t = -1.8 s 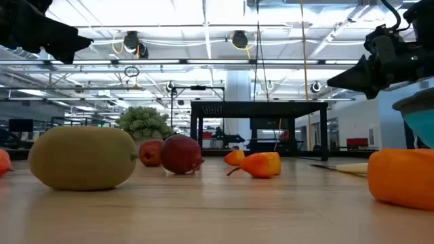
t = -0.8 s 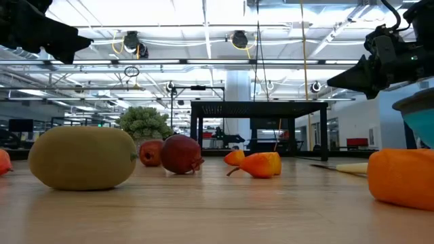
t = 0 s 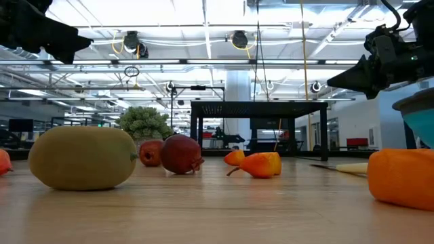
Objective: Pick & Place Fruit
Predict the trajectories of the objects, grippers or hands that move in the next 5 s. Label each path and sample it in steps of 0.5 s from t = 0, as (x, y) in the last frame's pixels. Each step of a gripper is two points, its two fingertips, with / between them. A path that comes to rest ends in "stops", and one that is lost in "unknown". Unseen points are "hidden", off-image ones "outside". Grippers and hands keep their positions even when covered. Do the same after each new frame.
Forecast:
robot's right gripper: (329, 82)/(329, 83) (329, 82)/(329, 83) (329, 83)/(329, 83) (327, 76)/(327, 76) (329, 66)/(329, 66) (348, 44)/(347, 45) (413, 73)/(412, 73) (423, 88)/(420, 88) outside/(408, 99) outside/(414, 128) outside/(426, 143)

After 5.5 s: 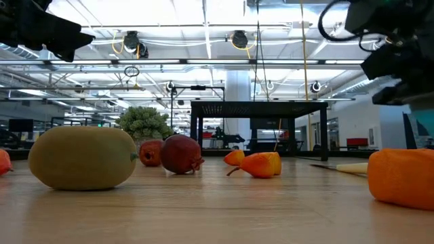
teal collapsible colander: (429, 110) (375, 73) (321, 37) (267, 1) (251, 8) (234, 15) (236, 11) (239, 7) (236, 6) (232, 5) (230, 7)
robot's left gripper: (93, 39)/(81, 30) (94, 28)/(82, 17) outside outside outside outside outside (199, 1)/outside (199, 2)/outside (197, 6)/outside (203, 2)/(204, 1)
robot's right gripper: outside/(433, 128) (386, 49)/(386, 49) outside outside outside (257, 25)/(257, 25) (263, 13)/(263, 13) (266, 0)/(266, 0) outside outside outside

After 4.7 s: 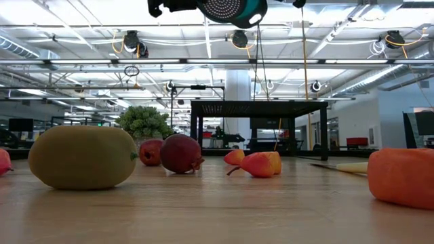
teal collapsible colander: (231, 4) (230, 8) (225, 9) (226, 18) (225, 28) (222, 35) (222, 37) (224, 39) (229, 43) (235, 47) (231, 65)
robot's left gripper: (198, 5)/(206, 0) (203, 3)/(203, 3) (198, 10)/(199, 10) (202, 30)/(202, 30) (202, 39)/(202, 39) (199, 50)/(199, 50) (198, 50)/(198, 50) (198, 47)/(198, 47) (208, 37)/(208, 37) (207, 52)/(207, 52) (203, 68)/(203, 68)
robot's right gripper: outside outside outside/(265, 2) (273, 5)/(281, 7) (293, 1)/(296, 7) outside/(311, 1) outside (336, 1)/(336, 1) (337, 8)/(337, 8) (337, 10)/(337, 10) (341, 10)/(341, 10)

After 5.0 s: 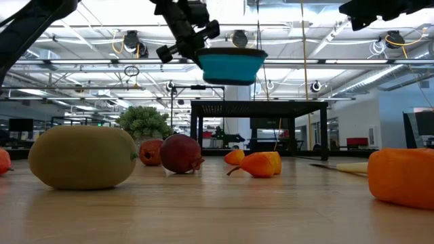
teal collapsible colander: (231, 65) (227, 74) (228, 76) (229, 76) (234, 77) (233, 82) stops
robot's left gripper: (203, 68)/(203, 68) (198, 76)/(198, 76) (199, 78)/(199, 78) (198, 78)/(198, 78) (207, 80)/(207, 80) (205, 84)/(205, 84) (204, 88)/(204, 88) (204, 89)/(207, 88) (201, 90)/(210, 85) (199, 89)/(214, 80) (196, 89)/(208, 81)
robot's right gripper: (341, 10)/(341, 10) (341, 12)/(341, 12) (340, 27)/(340, 27) (347, 38)/(347, 38) (346, 43)/(346, 43) stops

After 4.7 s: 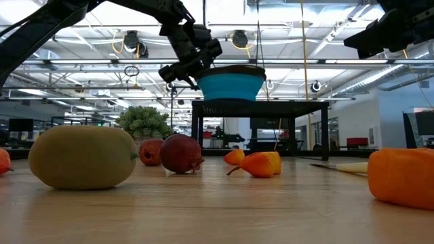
robot's left gripper: (195, 90)/(209, 82) (193, 85)/(206, 78) (180, 71)/(193, 65) (171, 52)/(178, 49) (176, 38)/(177, 38) (161, 55)/(161, 55) (128, 60)/(128, 60) (92, 80)/(92, 80) (79, 110)/(79, 110) (77, 119)/(78, 118) (78, 120)/(84, 119)

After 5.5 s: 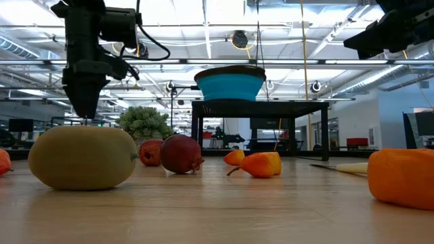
red-yellow mango: hidden hidden hidden hidden hidden hidden hidden (108, 117) (162, 46) hidden hidden
robot's left gripper: (80, 119)/(88, 120) (79, 130)/(87, 131) (80, 140)/(89, 141) (72, 149)/(82, 150) (63, 157)/(74, 160) (68, 157)/(75, 159) (69, 157)/(76, 158) (107, 126)/(112, 122) (167, 72)/(168, 52) outside outside

